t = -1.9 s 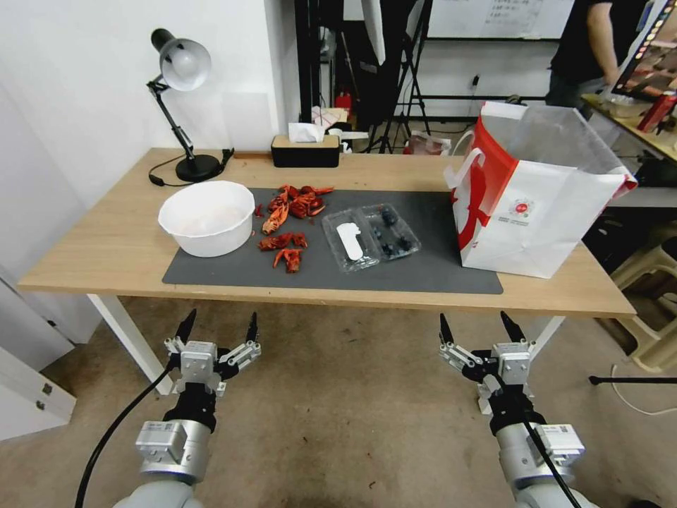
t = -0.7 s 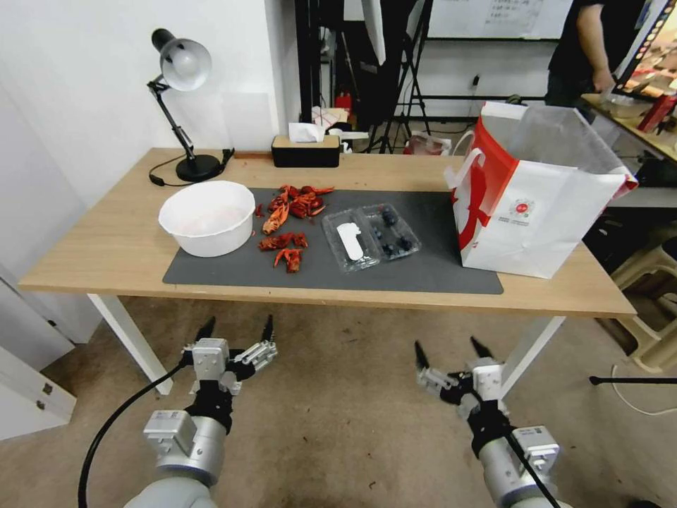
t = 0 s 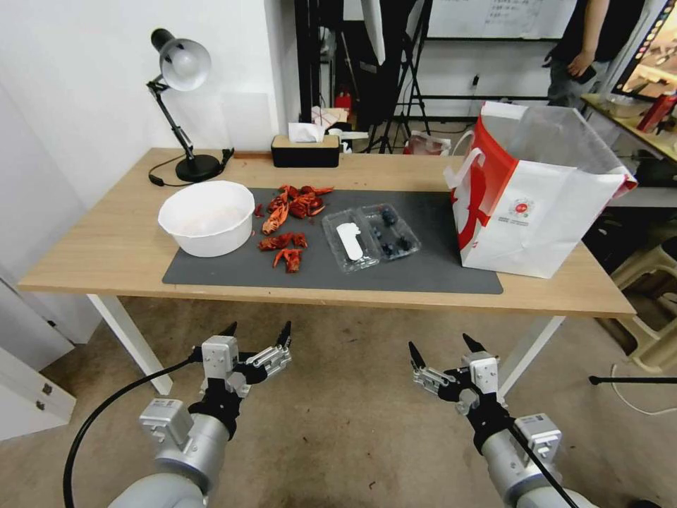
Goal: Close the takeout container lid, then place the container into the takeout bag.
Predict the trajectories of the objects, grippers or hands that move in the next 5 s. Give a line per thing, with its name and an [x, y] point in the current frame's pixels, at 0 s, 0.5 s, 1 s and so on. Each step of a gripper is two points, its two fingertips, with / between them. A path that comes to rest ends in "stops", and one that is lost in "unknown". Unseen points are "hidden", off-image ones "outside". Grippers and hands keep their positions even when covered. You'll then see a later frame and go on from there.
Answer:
robot's left gripper: [239, 324]/[290, 324] [234, 321]/[285, 320] [236, 314]/[286, 314] [237, 318]/[287, 318] [231, 317]/[281, 317] [228, 319]/[278, 318] [227, 319]/[276, 319] [232, 320]/[282, 320] stops
robot's right gripper: [462, 336]/[411, 344] [462, 329]/[411, 338] [460, 300]/[410, 310] [457, 248]/[411, 259] [431, 215]/[390, 221] [421, 212]/[381, 220] [439, 207]/[397, 214] [448, 221]/[407, 227] [444, 226]/[404, 232] [438, 230]/[399, 237] [435, 232]/[396, 239]

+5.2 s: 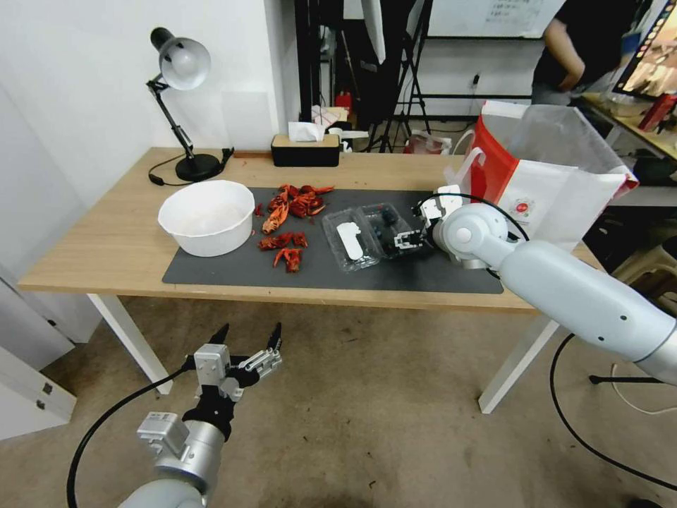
robot's left gripper: [231, 326]/[280, 325] [231, 327]/[280, 325] [231, 327]/[280, 326] [230, 328]/[280, 326] [231, 328]/[280, 326] [229, 327]/[279, 326] [229, 327]/[279, 326] [227, 325]/[277, 324] [230, 325]/[280, 324] [233, 323]/[283, 322] [250, 309]/[297, 303]
robot's right gripper: [435, 233]/[397, 239] [438, 236]/[400, 241] [439, 238]/[401, 244] [444, 240]/[405, 245] [448, 245]/[408, 249] [442, 250]/[401, 254] [439, 254]/[399, 258] [446, 224]/[404, 229] [459, 221]/[417, 230] [498, 246]/[450, 253] [498, 281]/[450, 283]

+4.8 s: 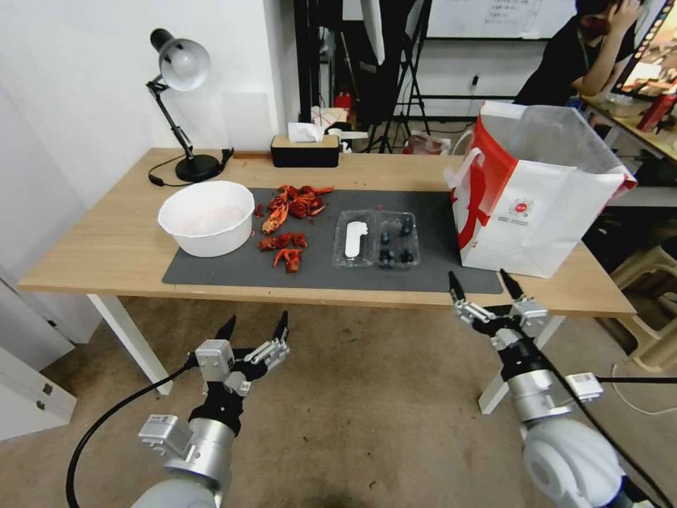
robot's left gripper: [238, 318]/[286, 313] [270, 297]/[308, 284] [320, 275]/[350, 248] [342, 268]/[376, 242] [344, 272]/[378, 245] [355, 268]/[388, 240] [363, 270]/[395, 242] [364, 269]/[396, 241] [365, 272]/[396, 245] [364, 270]/[393, 241] [363, 267]/[390, 237]
robot's right gripper: [499, 270]/[451, 274] [499, 291]/[451, 292] [510, 300]/[461, 300] [511, 308]/[462, 307] [510, 314]/[461, 313] [508, 317]/[459, 316] [507, 319]/[458, 318] [506, 320]/[457, 320] stops

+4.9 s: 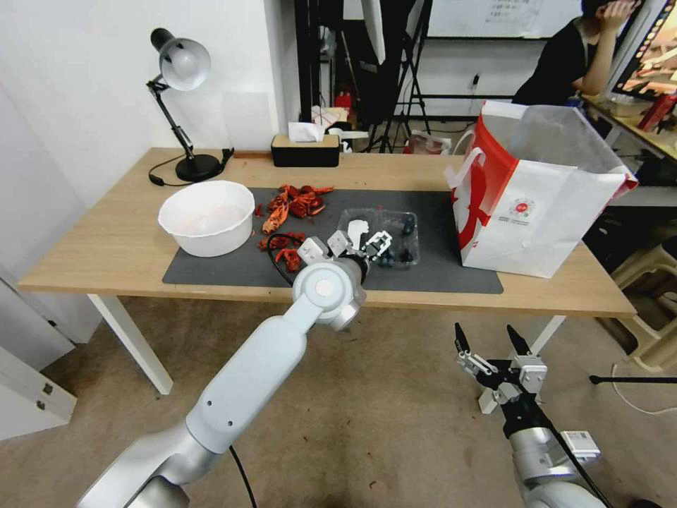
clear plastic takeout container: [377, 238] [377, 235] [383, 233] [390, 233] [398, 233] [401, 232] [404, 232] stops
robot's left gripper: [363, 268]/[391, 238] [362, 263]/[386, 232] [368, 253]/[392, 224] [364, 244]/[390, 222] [378, 232]/[406, 218] [387, 231]/[418, 222] [409, 232]/[443, 231] [410, 241]/[441, 230] [404, 247]/[428, 232] [411, 252]/[420, 250] [409, 254]/[410, 254]
robot's right gripper: [506, 325]/[457, 324] [504, 326]/[455, 325] [499, 326]/[451, 326] [500, 328]/[451, 328] [500, 329]/[451, 330] [503, 331]/[453, 331] [506, 334]/[455, 333] [508, 336]/[456, 335] [503, 339]/[452, 338] [506, 333]/[454, 332] [502, 278]/[473, 260]

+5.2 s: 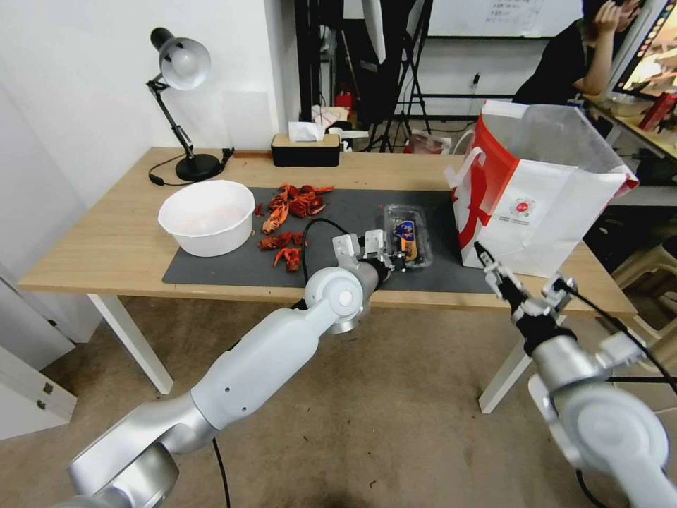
clear plastic takeout container: [407, 236] [403, 237] [404, 237] [403, 237] [403, 237] [402, 237] [402, 237] [395, 237] [384, 234] [388, 200] [454, 93]
robot's left gripper: [406, 254]/[407, 254] [398, 253]/[398, 253] [397, 252]/[398, 251] [394, 252]/[394, 252] [395, 252]/[395, 252] [393, 250]/[393, 250] [372, 242]/[373, 242] [286, 251]/[303, 252] [213, 289]/[260, 290] [216, 305]/[263, 303] [215, 315]/[263, 311]
robot's right gripper: [496, 264]/[477, 240] [459, 249]/[440, 223] [445, 242]/[420, 218] [429, 243]/[401, 221] [417, 248]/[395, 233] [408, 244]/[403, 240] [405, 242]/[405, 242] [398, 241]/[398, 241] [389, 238]/[389, 238] [375, 212]/[375, 211] [412, 92]/[412, 92]

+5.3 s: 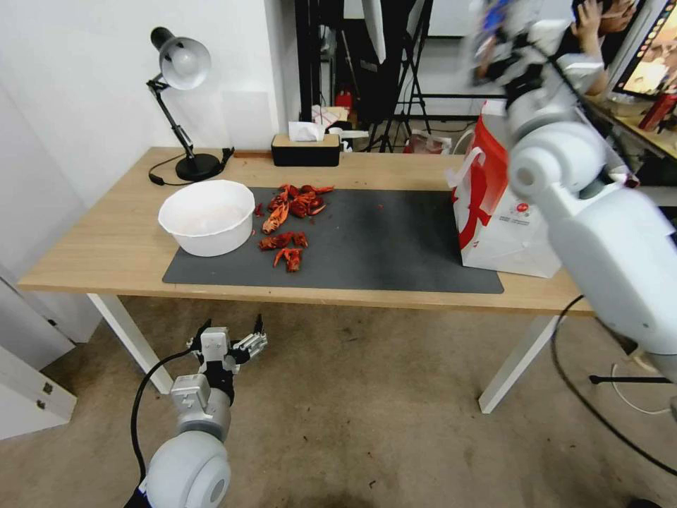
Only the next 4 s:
clear plastic takeout container: [494, 29] [545, 67] [542, 104] hidden hidden hidden hidden hidden hidden
robot's right gripper: [526, 20]/[525, 20] [560, 76]/[559, 76] [554, 110]/[544, 110] [550, 120]/[510, 117] [525, 98]/[473, 93] [483, 169]/[435, 177] [503, 232]/[454, 237] [493, 294]/[446, 295] [491, 314]/[445, 313]

